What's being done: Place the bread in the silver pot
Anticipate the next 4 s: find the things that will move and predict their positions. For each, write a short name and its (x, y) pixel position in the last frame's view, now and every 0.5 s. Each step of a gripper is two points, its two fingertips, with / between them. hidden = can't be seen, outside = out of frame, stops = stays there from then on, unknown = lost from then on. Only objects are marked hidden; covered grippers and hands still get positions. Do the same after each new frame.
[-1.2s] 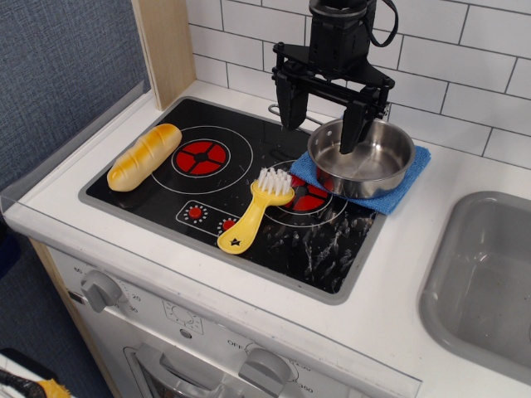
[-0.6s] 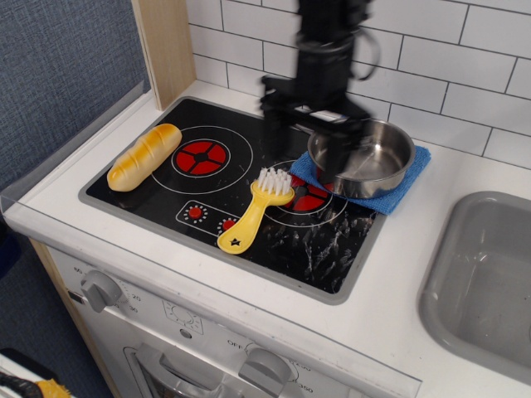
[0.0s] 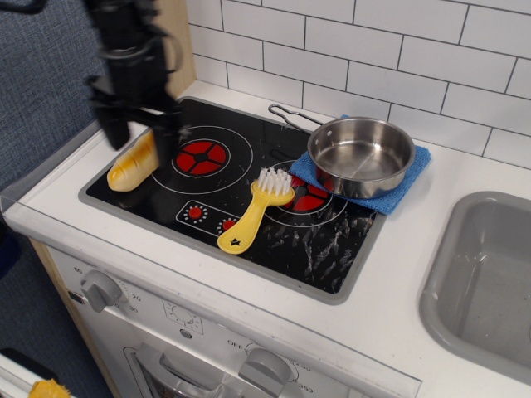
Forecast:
toy bread loaf: (144, 157) (144, 156) (148, 155) (190, 124) (287, 108) (357, 130) (372, 138) (377, 142) (378, 143)
black robot gripper: (119, 148)/(167, 164) (110, 155)/(153, 171) (128, 163)/(165, 178) (170, 132)/(205, 146) (264, 116)/(303, 132) (331, 137)/(370, 154) (342, 143)/(383, 162) (334, 134)/(383, 155) (308, 129)/(365, 152)

